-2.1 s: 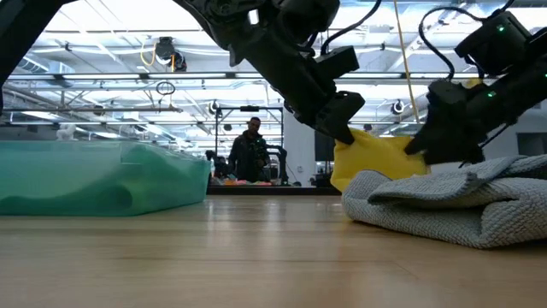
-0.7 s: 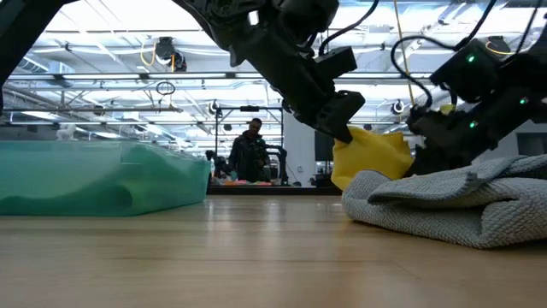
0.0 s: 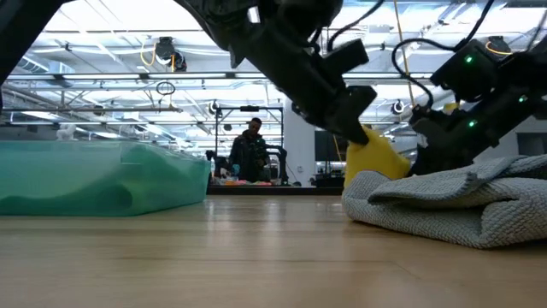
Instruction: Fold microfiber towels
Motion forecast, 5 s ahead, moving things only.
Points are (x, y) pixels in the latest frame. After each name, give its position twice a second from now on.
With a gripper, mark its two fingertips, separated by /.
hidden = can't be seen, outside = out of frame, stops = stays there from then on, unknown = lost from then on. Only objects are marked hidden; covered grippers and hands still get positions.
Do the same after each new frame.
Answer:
yellow microfiber towel: (380, 164) (395, 170) (410, 175) (420, 177) (422, 177) (419, 179) (417, 182) (416, 183) (415, 183) (412, 181) (392, 165)
robot's left gripper: (367, 137)/(367, 137) (378, 139)/(379, 139) (392, 166)/(399, 168) (400, 128)/(420, 119) (393, 153)/(409, 144) (398, 196)/(410, 191) (365, 142)/(379, 133) (358, 183)/(382, 169) (369, 197)/(394, 177) (391, 211)/(396, 208) (346, 157)/(347, 157)
robot's right gripper: (402, 192)/(402, 192) (427, 186)/(427, 186) (432, 200)/(432, 200) (445, 201)/(445, 201) (445, 171)/(445, 171) (409, 119)/(409, 119) (432, 195)/(432, 195) (411, 163)/(411, 163) (405, 140)/(405, 140) (393, 117)/(393, 117) (393, 109)/(394, 111)

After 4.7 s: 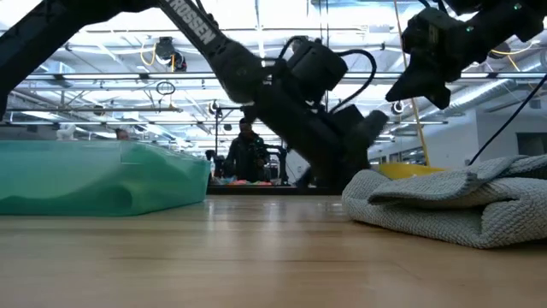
yellow microfiber towel: (410, 179) (380, 155) (359, 119) (346, 90) (334, 78) (347, 64) (356, 55) (355, 61) (321, 57) (194, 57) (124, 97)
robot's left gripper: (383, 199)/(385, 198) (340, 131)/(341, 131) (325, 99)/(326, 98) (317, 59)/(317, 59) (298, 64)/(299, 61) (279, 47)/(290, 22) (317, 34)/(330, 2) (341, 57)/(345, 30) (317, 31)/(317, 30) (188, 19)/(188, 18) (127, 69)/(127, 68)
robot's right gripper: (388, 101)/(388, 101) (383, 113)/(387, 120) (360, 79)/(351, 97) (348, 77)/(333, 97) (345, 74)/(344, 76) (359, 34)/(358, 35) (375, 40)/(375, 41) (372, 48)/(372, 49) (374, 37)/(366, 53) (388, 29)/(376, 55) (376, 40)/(369, 64)

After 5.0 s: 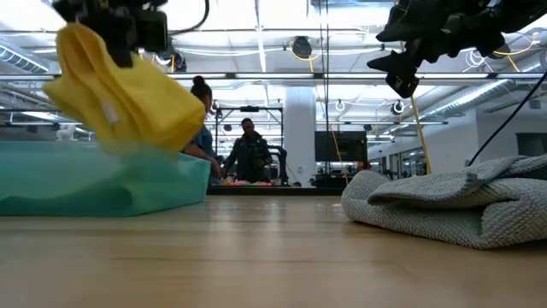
yellow microfiber towel: (124, 97) (92, 152) (82, 159) (79, 160) (74, 163) (69, 165) (64, 168) stops
robot's left gripper: (127, 69)/(127, 68) (96, 152)/(95, 150) (89, 153)/(84, 140) (129, 119)/(126, 111) (140, 191)/(140, 191) (127, 139)/(128, 138) (67, 195)/(67, 195) (114, 140)/(114, 139) (137, 179)/(137, 179) (161, 91)/(162, 90) (225, 27)/(228, 15)
robot's right gripper: (376, 40)/(369, 64) (368, 52)/(366, 74) (365, 63)/(366, 83) (365, 63)/(366, 84) (366, 63)/(366, 77) (366, 64)/(367, 77) (367, 65)/(367, 78) (367, 65)/(367, 78) (367, 65)/(367, 78) (369, 69)/(370, 82) (379, 68)/(381, 83)

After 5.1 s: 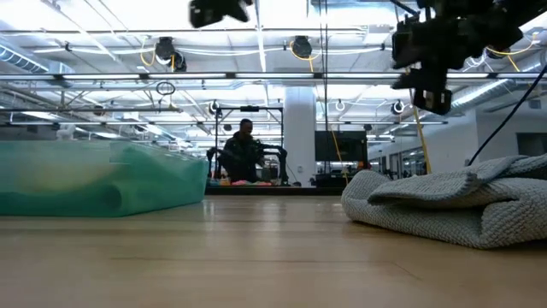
grey microfiber towel: (457, 202) (457, 202) (457, 202) (457, 205) (456, 203) (456, 203) (456, 202) (461, 183) (465, 142) (458, 109) (442, 98)
robot's left gripper: (242, 22)/(246, 8) (332, 71)/(354, 36) (368, 158)/(405, 129) (417, 151)/(419, 149) outside outside outside outside outside outside outside
robot's right gripper: (389, 70)/(390, 86) (481, 85)/(476, 103) (517, 69)/(508, 91) (531, 62)/(518, 85) (457, 42)/(451, 63) (457, 32)/(455, 56) (521, 125)/(510, 166) (536, 190)/(526, 197) outside outside outside

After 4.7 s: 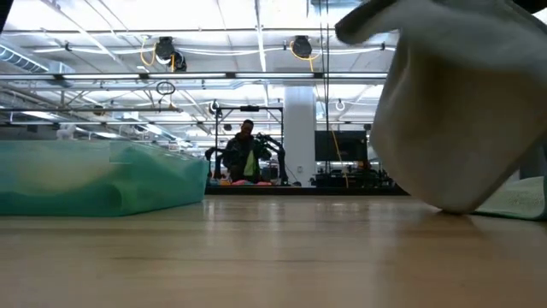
grey microfiber towel: (455, 96) (433, 99) (412, 103) (404, 104) (404, 104) (409, 102) (409, 107) (385, 128) (368, 142) stops
robot's left gripper: outside outside (343, 33)/(362, 20) (345, 33)/(355, 26) (351, 34)/(356, 31) (342, 42)/(353, 36) (356, 29)/(357, 28) (320, 34)/(320, 34) (310, 47)/(311, 47) (306, 51)/(306, 51) (306, 51)/(306, 50)
robot's right gripper: outside outside outside outside outside outside outside (408, 16)/(404, 44) (471, 107)/(453, 122) (519, 152)/(491, 165) (517, 184)/(497, 188)

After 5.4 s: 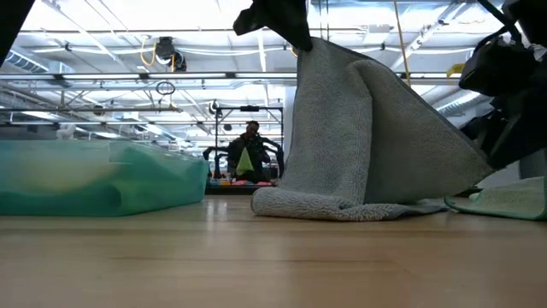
grey microfiber towel: (365, 145) (350, 127) (402, 51) (372, 107) (345, 164) (329, 171) (328, 172) (332, 177) (337, 183) (340, 189) (344, 195)
robot's left gripper: (306, 51)/(306, 50) outside outside (254, 2)/(254, 2) (266, 112)/(266, 112) (265, 123)/(265, 123) (256, 125)/(256, 124) (238, 150)/(238, 150) (246, 160)/(247, 159) (248, 163)/(248, 161) (250, 155)/(255, 145)
robot's right gripper: (492, 166)/(477, 171) (471, 87)/(470, 87) outside outside (396, 117)/(396, 117) (387, 138)/(387, 138) (408, 151)/(408, 151) (435, 169)/(435, 169) (447, 182)/(447, 182) (450, 183)/(450, 184) (468, 165)/(467, 181)

